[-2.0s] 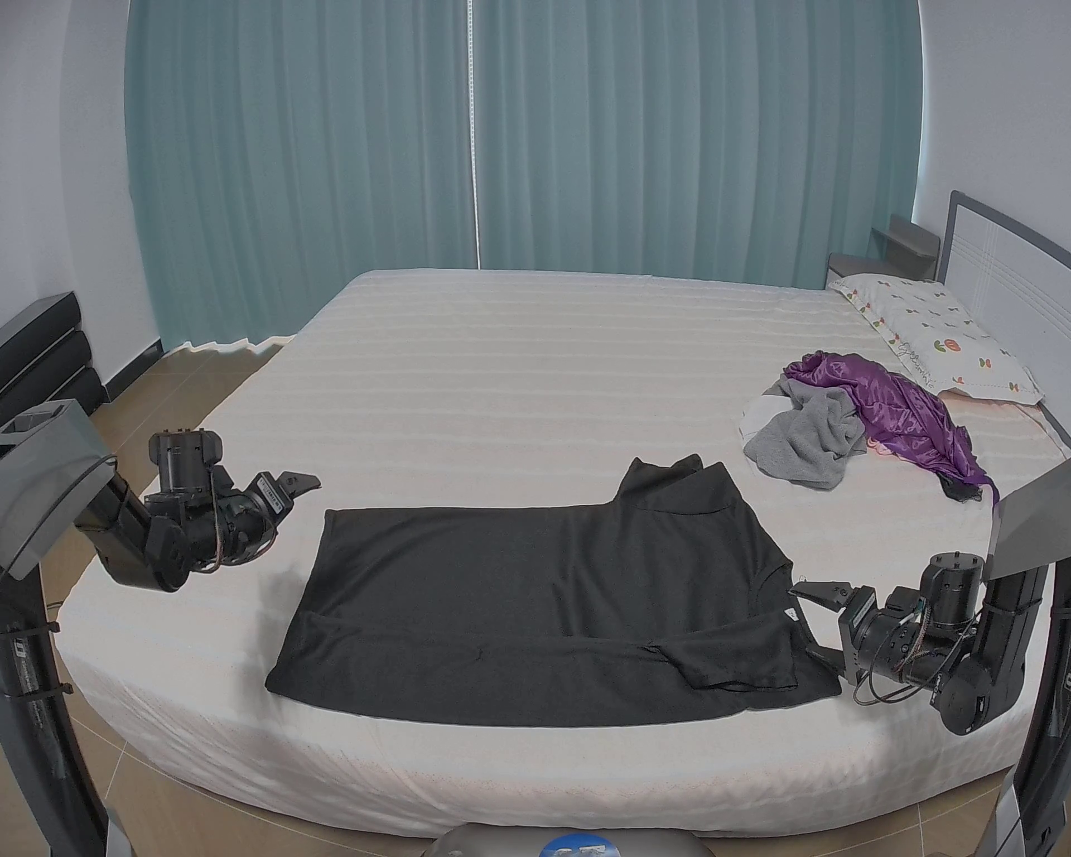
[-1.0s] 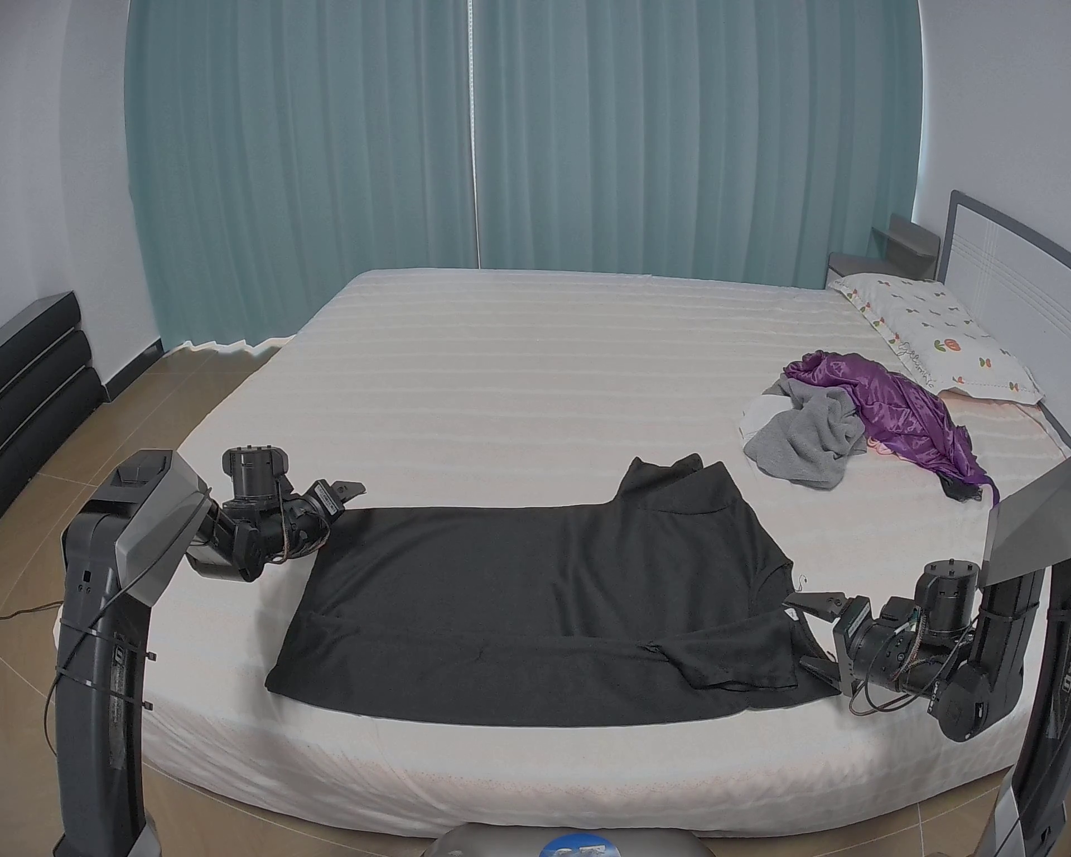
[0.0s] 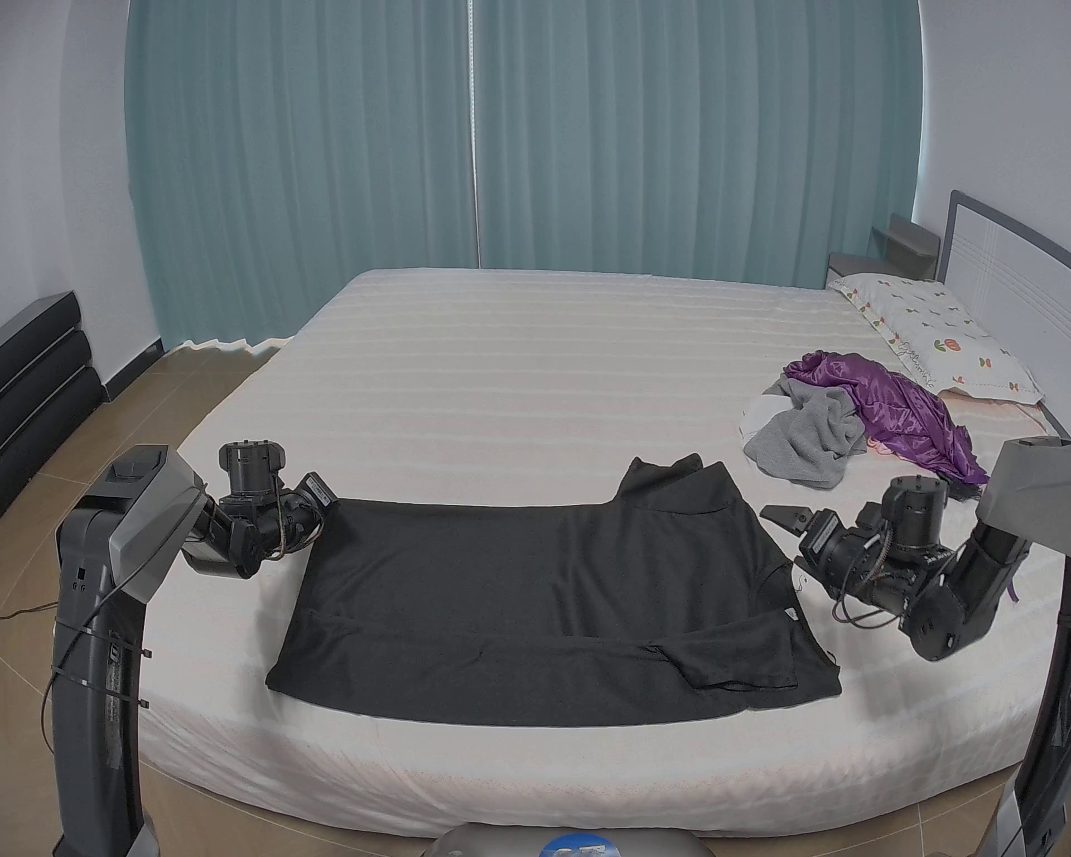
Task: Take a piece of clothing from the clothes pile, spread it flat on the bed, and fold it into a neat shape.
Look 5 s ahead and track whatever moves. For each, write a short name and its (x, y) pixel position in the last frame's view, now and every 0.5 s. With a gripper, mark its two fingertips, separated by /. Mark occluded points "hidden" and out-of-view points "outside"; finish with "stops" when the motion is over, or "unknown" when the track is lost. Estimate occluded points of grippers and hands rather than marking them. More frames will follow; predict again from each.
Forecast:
robot's left gripper: (330, 501)/(332, 499) (330, 503)/(332, 501) (330, 508)/(332, 505) (330, 509)/(332, 506) (329, 503)/(331, 501) (325, 497)/(327, 494) (319, 486)/(320, 483) (311, 479)/(313, 476) (309, 479)/(310, 476) (306, 479)/(308, 476) (302, 489)/(304, 487)
robot's right gripper: (764, 512)/(797, 559) (718, 486)/(765, 519) (716, 477)/(764, 502) (717, 484)/(752, 506) (737, 494)/(739, 496) (751, 489)/(753, 491) (769, 479)/(771, 481) (779, 472)/(781, 474) (781, 478)/(783, 480) (781, 485)/(783, 487) (784, 501)/(787, 504)

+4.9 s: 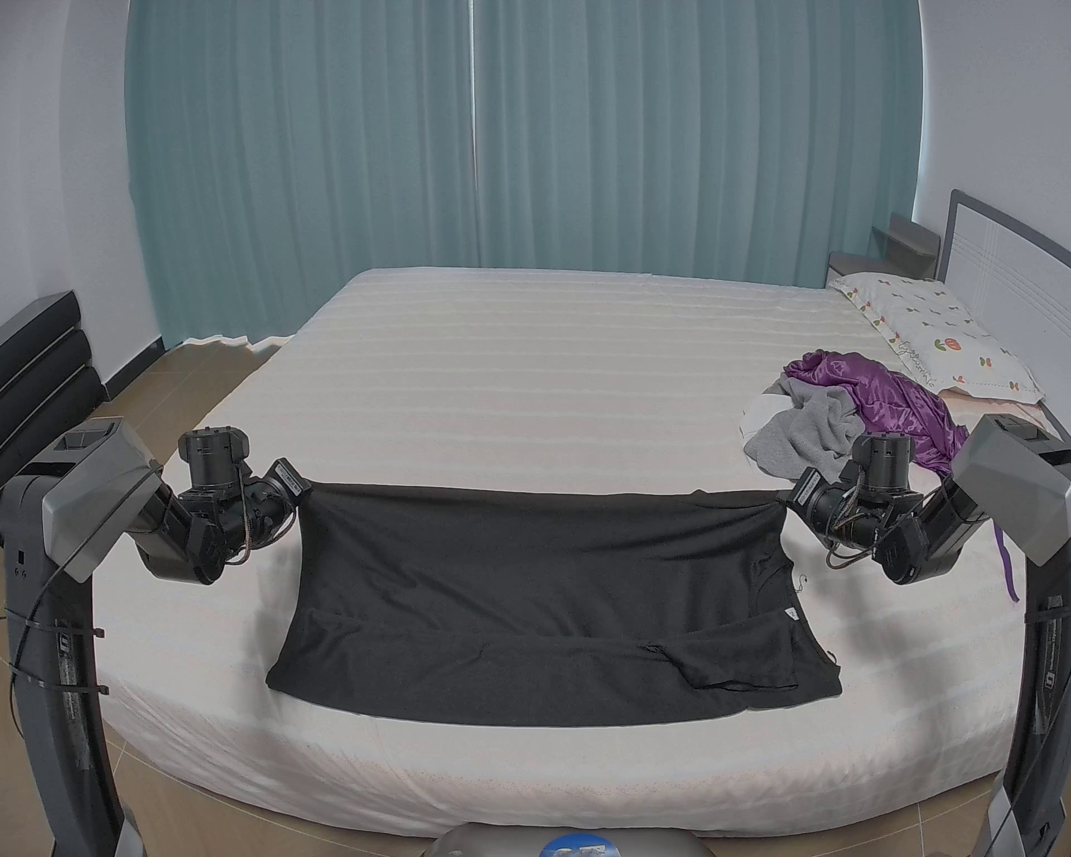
black T-shirt: (551, 603) (551, 603) (551, 597) (551, 605) (555, 620) (564, 634) stops
robot's left gripper: (303, 488)/(305, 485) (296, 487)/(298, 485) (297, 482)/(299, 479) (299, 498)/(301, 496) (291, 524)/(294, 522) (290, 567)/(292, 565) (273, 595)/(308, 567) (276, 563)/(318, 524) (287, 567)/(328, 525) (279, 594)/(320, 544) (281, 604)/(326, 557)
robot's right gripper: (784, 498)/(786, 501) (784, 494)/(786, 496) (773, 484)/(775, 486) (781, 502)/(783, 504) (792, 535)/(795, 537) (795, 583)/(797, 585) (778, 577)/(814, 606) (779, 538)/(809, 582) (779, 540)/(803, 591) (800, 541)/(823, 602) (791, 546)/(817, 608)

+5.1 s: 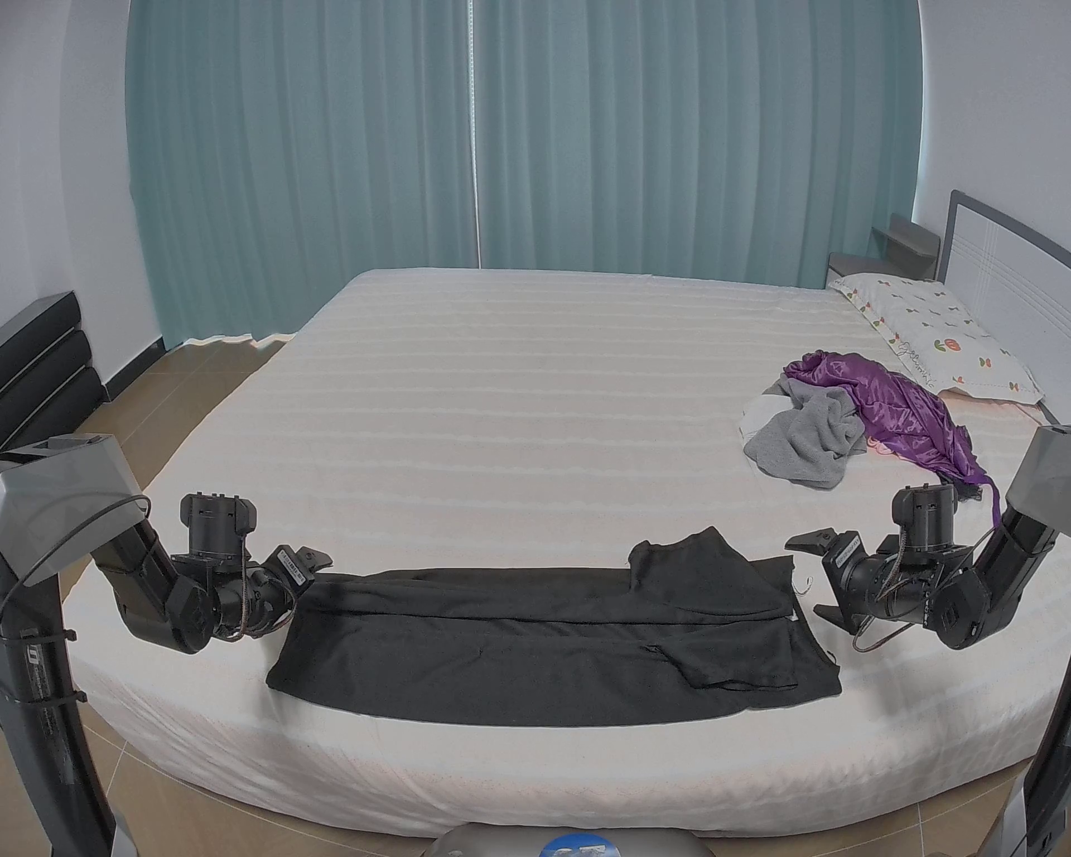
black T-shirt: (566, 638) (566, 638) (564, 636) (564, 636) (554, 629) (549, 607) (549, 597) (550, 596) (551, 607) (556, 625) (559, 634)
robot's left gripper: (284, 605)/(326, 561) (300, 572)/(302, 569) (300, 563)/(302, 560) (300, 562)/(302, 559) (301, 516)/(303, 513) (298, 475)/(300, 472) (297, 479)/(299, 476) (296, 479)/(298, 476) (297, 494)/(299, 491) (289, 532)/(291, 529) (290, 582)/(295, 577)
robot's right gripper: (790, 547)/(817, 608) (779, 554)/(811, 614) (757, 567)/(792, 623) (772, 598)/(774, 601) (782, 552)/(784, 555) (777, 491)/(778, 494) (778, 473)/(780, 477) (779, 476)/(781, 479) (777, 491)/(779, 494) (784, 542)/(786, 545) (775, 575)/(790, 595)

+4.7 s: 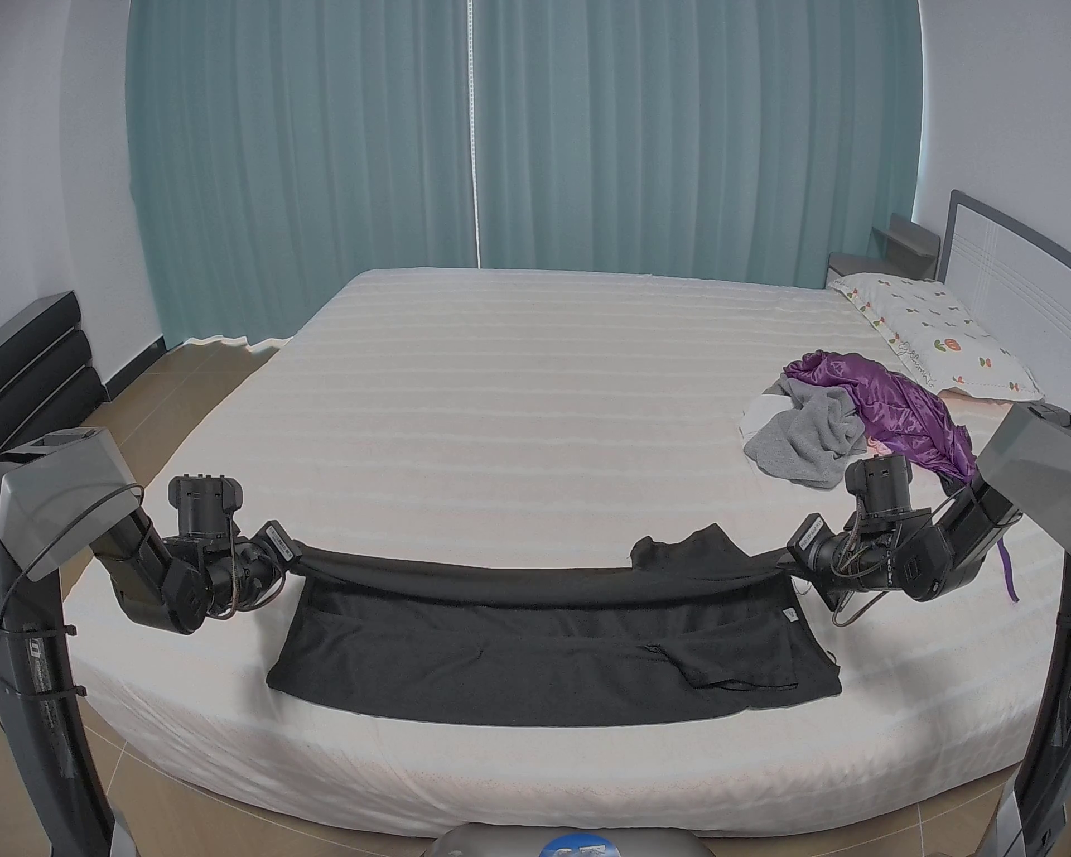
robot's left gripper: (289, 557)/(291, 555) (273, 596)/(307, 562) (280, 549)/(322, 503) (293, 575)/(337, 531) (281, 585)/(327, 539) (276, 584)/(321, 537) (276, 584)/(321, 537) (273, 579)/(318, 532) (272, 577)/(317, 529) (270, 578)/(315, 531) (272, 594)/(320, 547)
robot's right gripper: (784, 565)/(786, 568) (767, 550)/(806, 601) (765, 520)/(801, 574) (769, 536)/(801, 594) (765, 534)/(802, 587) (732, 543)/(778, 576) (755, 582)/(758, 583) (769, 564)/(786, 575) (741, 564)/(770, 583) (774, 586)/(777, 588) (792, 610)/(794, 612)

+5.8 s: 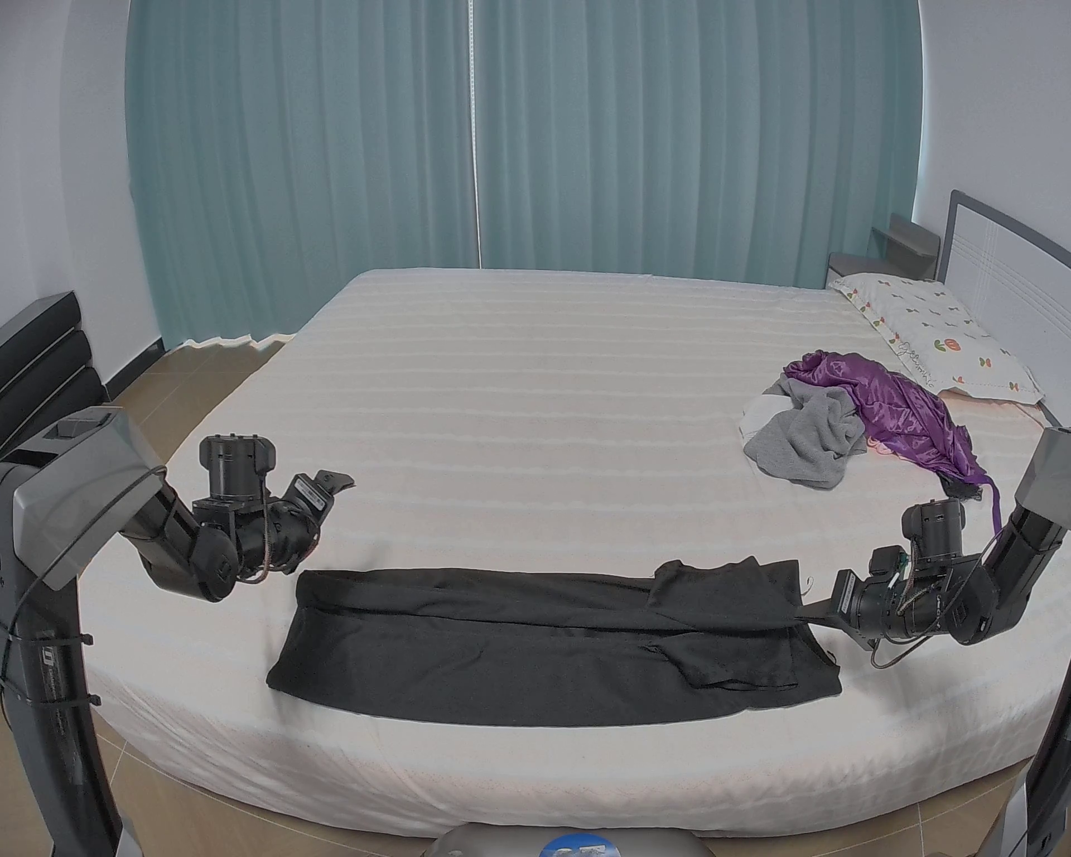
black T-shirt: (561, 643) (561, 643) (561, 644) (561, 644) (557, 642) (548, 632) (548, 604) (550, 592) (552, 604) (554, 621) (556, 635)
robot's left gripper: (316, 540)/(351, 483) (332, 612)/(381, 567) (294, 605)/(348, 565) (285, 591)/(328, 556) (297, 574)/(300, 572) (278, 525)/(280, 522) (286, 475)/(288, 472) (294, 463)/(295, 461) (296, 499)/(298, 496) (292, 567)/(295, 565) (283, 569)/(285, 567)
robot's right gripper: (799, 614)/(801, 616) (797, 613)/(800, 615) (797, 613)/(799, 614) (796, 613)/(798, 615) (798, 606)/(800, 608) (798, 570)/(800, 572) (799, 502)/(800, 504) (781, 453)/(783, 456) (782, 501)/(784, 503) (790, 572)/(792, 574) (799, 580)/(801, 582)

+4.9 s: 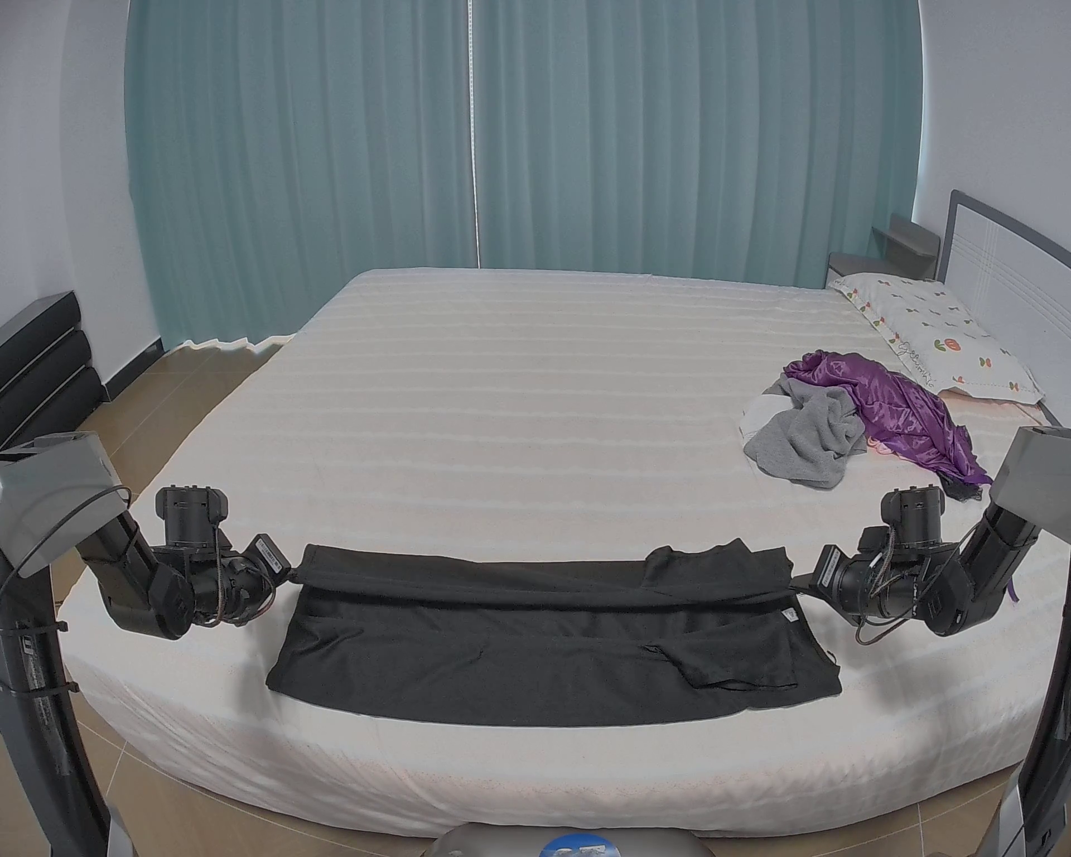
robot's left gripper: (286, 573)/(289, 570) (280, 585)/(282, 582) (264, 611)/(304, 563) (285, 560)/(325, 513) (308, 558)/(334, 534) (300, 539)/(302, 536) (302, 543)/(304, 541) (303, 545)/(305, 542) (303, 546)/(306, 544) (286, 565)/(323, 519) (264, 563)/(294, 510)
robot's right gripper: (795, 583)/(797, 585) (799, 599)/(801, 601) (779, 589)/(819, 621) (785, 539)/(818, 584) (778, 551)/(810, 595) (779, 550)/(811, 595) (778, 538)/(808, 584) (786, 552)/(788, 555) (792, 547)/(794, 551) (779, 501)/(808, 550) (665, 516)/(717, 560)

